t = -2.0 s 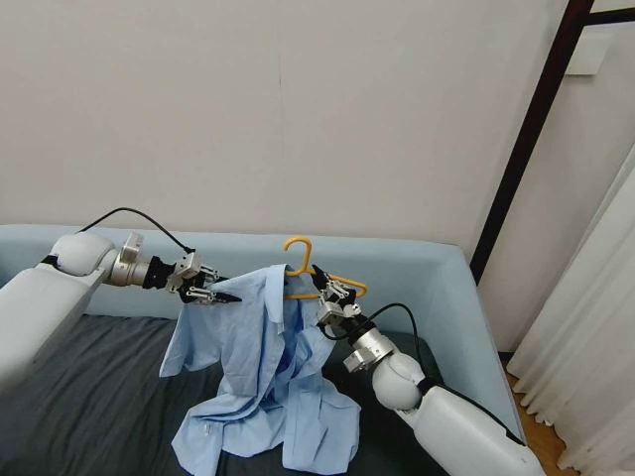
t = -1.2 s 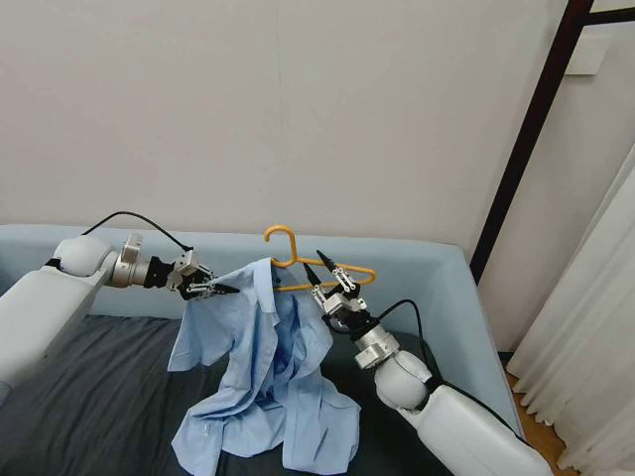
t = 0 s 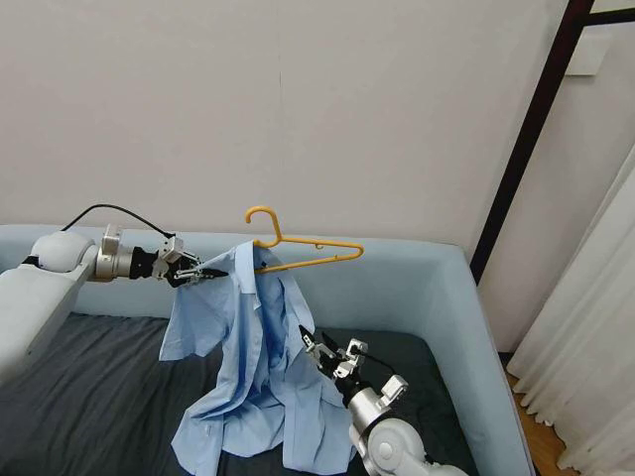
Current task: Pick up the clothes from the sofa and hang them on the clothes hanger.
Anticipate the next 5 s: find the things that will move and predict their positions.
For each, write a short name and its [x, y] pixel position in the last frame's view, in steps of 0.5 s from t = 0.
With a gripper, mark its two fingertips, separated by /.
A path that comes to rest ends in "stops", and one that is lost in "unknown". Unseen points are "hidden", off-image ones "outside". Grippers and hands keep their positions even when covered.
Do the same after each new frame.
light blue shirt: [258, 363] [259, 363] [258, 363] [262, 355] [278, 341] [280, 333] [292, 338] [298, 341] [294, 341] [295, 338] [309, 322]
orange clothes hanger: [283, 251] [284, 251] [281, 249] [278, 247] [285, 244] [286, 243] [301, 250] [308, 253] [305, 252] [305, 247] [315, 227]
robot's left gripper: [224, 271]/[224, 272] [225, 271]/[225, 272] [222, 271]/[222, 272] [220, 270]/[221, 271] [226, 266]/[226, 267] [229, 260]/[229, 260] [242, 269]/[242, 269] [256, 270]/[256, 271] [249, 265]/[249, 265] [247, 262]/[247, 263] [251, 241]/[250, 242]
robot's right gripper: [322, 334]/[303, 327] [310, 341]/[295, 336] [307, 333]/[305, 332] [329, 303]/[329, 303] [376, 240]/[376, 240] [372, 223]/[372, 223] [317, 255]/[317, 255] [293, 303]/[293, 303] [323, 296]/[313, 305] [364, 267]/[350, 305] [402, 218]/[376, 244]

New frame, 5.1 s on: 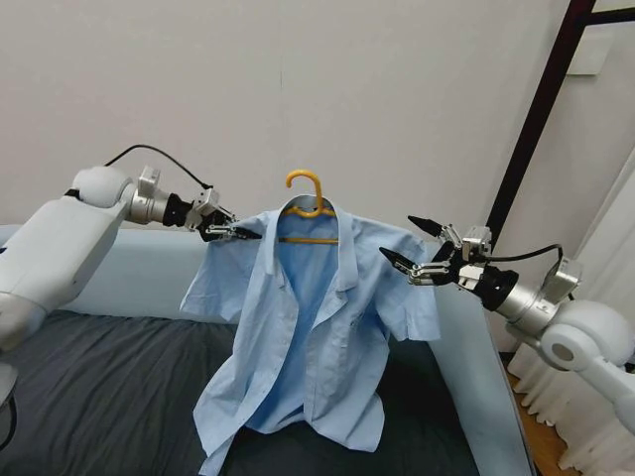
light blue shirt: [312, 319] [329, 342] [337, 353] [340, 357] [341, 337] [362, 319] [374, 306] [372, 289] [370, 273] [363, 252] [363, 243]
orange clothes hanger: [317, 223] [342, 258] [356, 275] [361, 282] [361, 251] [373, 221] [377, 204] [370, 186] [363, 169] [358, 154] [363, 145]
robot's left gripper: [259, 234]/[259, 235] [286, 267]/[286, 268] [297, 274]/[297, 275] [301, 276]/[301, 277] [287, 237]/[283, 257] [251, 179]/[266, 201] [321, 256]/[345, 284] [348, 246]/[376, 268] [336, 205]/[365, 220] [333, 201]/[354, 212] [350, 190]/[355, 193]
robot's right gripper: [410, 221]/[385, 248] [418, 273]/[405, 307] [418, 290]/[412, 306] [413, 305]/[412, 307] [412, 299]/[411, 301] [422, 255]/[420, 256] [426, 246]/[423, 247] [407, 230]/[404, 230] [398, 196]/[395, 196] [394, 182]/[392, 182] [400, 180]/[398, 180]

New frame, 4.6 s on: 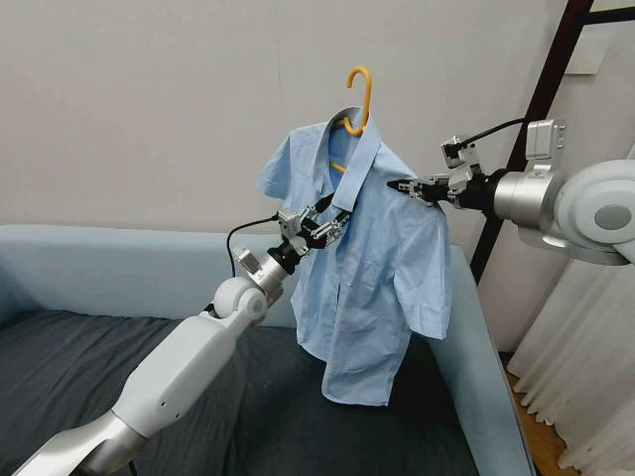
light blue shirt: [361, 248] [363, 242] [365, 237] [374, 231] [409, 223] [444, 216] [495, 219] [531, 214] [536, 203] [533, 195] [530, 186]
orange clothes hanger: [357, 151] [364, 143] [371, 135] [386, 125] [430, 108] [474, 91] [531, 86] [574, 79] [583, 74] [579, 76] [575, 77]
robot's left gripper: [336, 195]/[353, 204] [349, 186]/[350, 187] [348, 178]/[348, 178] [312, 214]/[321, 220] [225, 257]/[254, 264] [216, 271]/[251, 276] [221, 260]/[257, 265] [219, 258]/[254, 262] [203, 257]/[238, 261] [194, 257]/[228, 260] [202, 262]/[235, 265]
robot's right gripper: [395, 180]/[393, 181] [403, 180]/[401, 181] [403, 169]/[400, 170] [412, 161]/[409, 161] [410, 137]/[408, 137] [472, 115]/[469, 114] [555, 113]/[551, 113] [612, 98]/[607, 98] [605, 86]/[601, 86] [571, 95]/[566, 94] [572, 97]/[569, 97]

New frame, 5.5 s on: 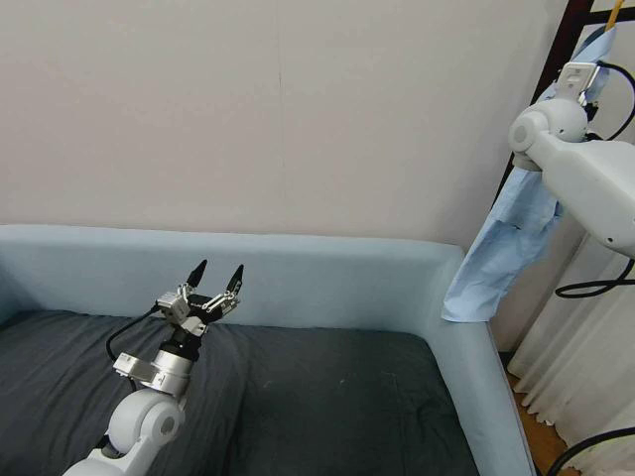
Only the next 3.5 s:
orange clothes hanger: [581, 77] [577, 84] [575, 89] stops
robot's left gripper: [206, 263]/[239, 267] [205, 263]/[238, 267] [207, 269]/[240, 272] [188, 286]/[225, 284] [181, 339]/[227, 332] [192, 381]/[238, 369] stops
robot's right gripper: [580, 97]/[577, 97] [560, 114]/[557, 114] [572, 87]/[547, 85] [538, 122]/[491, 120] [475, 276]/[433, 283] [486, 355]/[439, 353] stops

